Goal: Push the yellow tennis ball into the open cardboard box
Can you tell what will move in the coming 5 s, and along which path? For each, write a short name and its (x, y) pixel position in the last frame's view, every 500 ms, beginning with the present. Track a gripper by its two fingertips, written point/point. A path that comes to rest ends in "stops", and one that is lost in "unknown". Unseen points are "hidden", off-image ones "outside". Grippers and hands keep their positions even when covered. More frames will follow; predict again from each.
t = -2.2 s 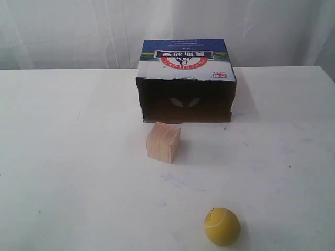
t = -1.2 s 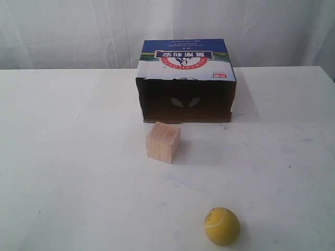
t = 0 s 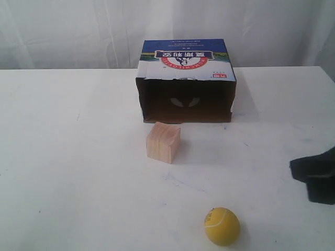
yellow tennis ball: (222, 226) (222, 226) (225, 220) (227, 213) (231, 214) (232, 202) (233, 178) (237, 160) (235, 154) (234, 152) (229, 145)
robot's right gripper: (294, 171)/(294, 171) (226, 221)/(226, 221) (217, 207)/(217, 207) (218, 150)/(218, 150) (240, 200)/(240, 200) (231, 208)/(231, 208) (242, 156)/(243, 156) (237, 153)/(237, 153) (231, 143)/(231, 143) (240, 134)/(240, 134) (248, 177)/(248, 177)

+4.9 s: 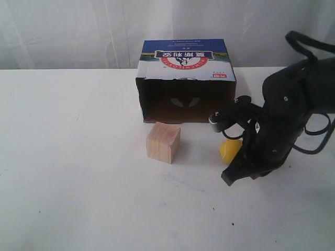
yellow tennis ball: (233, 152) (216, 120) hidden hidden (169, 100) (200, 97) (212, 93) (199, 87) (187, 77) (175, 75) (172, 79)
robot's right gripper: (251, 174)/(251, 174) (225, 114)/(225, 114) (238, 116)/(238, 116) (250, 124)/(250, 124) (301, 135)/(301, 135) outside outside outside stops

